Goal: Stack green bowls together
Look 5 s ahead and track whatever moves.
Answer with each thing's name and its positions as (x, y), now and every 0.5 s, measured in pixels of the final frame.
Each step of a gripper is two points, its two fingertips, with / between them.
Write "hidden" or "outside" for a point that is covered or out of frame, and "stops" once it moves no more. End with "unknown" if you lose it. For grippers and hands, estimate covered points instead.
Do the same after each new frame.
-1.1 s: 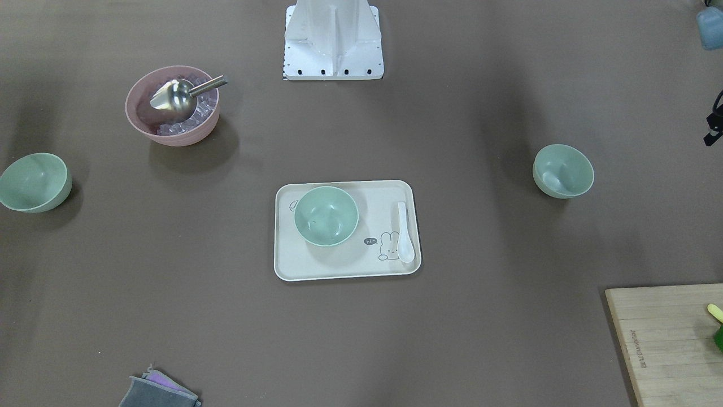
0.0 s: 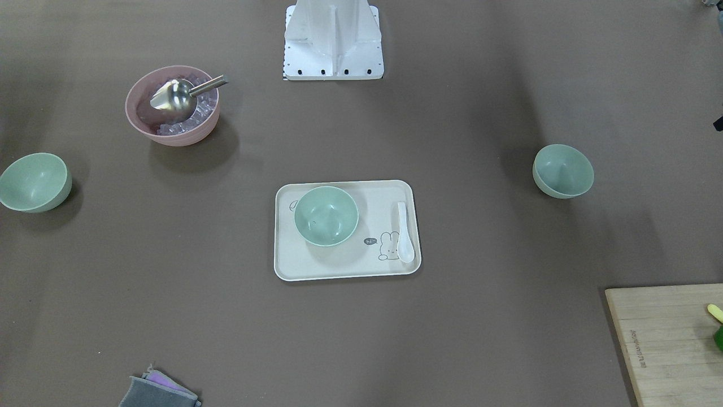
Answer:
green bowl: (35, 182) (35, 182) (35, 182) (35, 182) (35, 182) (35, 182) (39, 184) (72, 200) (104, 216) (172, 215) (244, 214)
robot's left gripper: outside/(716, 129) outside/(716, 129) outside/(717, 129) outside/(714, 132) outside/(707, 134) outside/(707, 135) outside/(707, 135) outside/(705, 136) (674, 161)/(642, 163) (607, 175)/(577, 176) (576, 175)/(566, 176)
robot's right gripper: outside outside outside outside outside (15, 185)/outside (14, 190)/outside (20, 197)/(18, 197) (66, 217)/(65, 217) (159, 224)/(157, 224) (212, 216)/(210, 215)

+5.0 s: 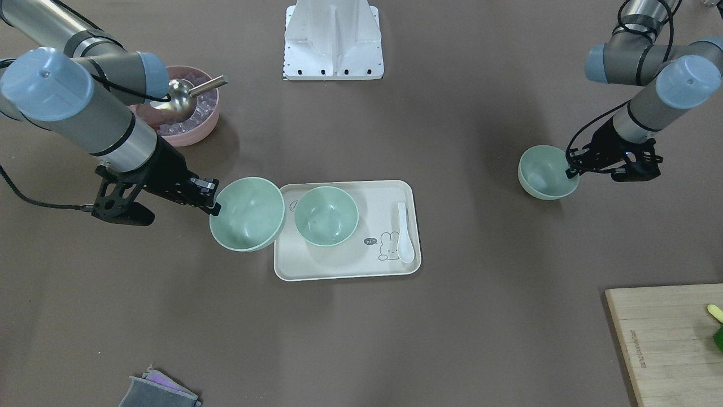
green bowl: (247, 214) (278, 208) (310, 203) (325, 203) (325, 210) stops
green bowl: (549, 173) (514, 181) (480, 188) (435, 193) (380, 194) (334, 195) (317, 199) (321, 206) stops
robot's left gripper: (574, 175)/(565, 176) (527, 185)/(526, 185) (491, 193)/(490, 193) (475, 194)/(473, 194) (420, 190)/(419, 190) (360, 194)/(359, 194) (348, 199)/(346, 200) (416, 211)/(379, 213) (565, 203)/(520, 199) (701, 160)/(655, 153) outside/(698, 133)
robot's right gripper: (215, 215)/(213, 215) (267, 203)/(265, 203) (290, 199)/(288, 199) (299, 202)/(296, 202) (269, 208)/(233, 204) (186, 221)/(146, 219) (175, 223)/(135, 220) (152, 228)/(112, 226) (43, 234)/outside outside outside

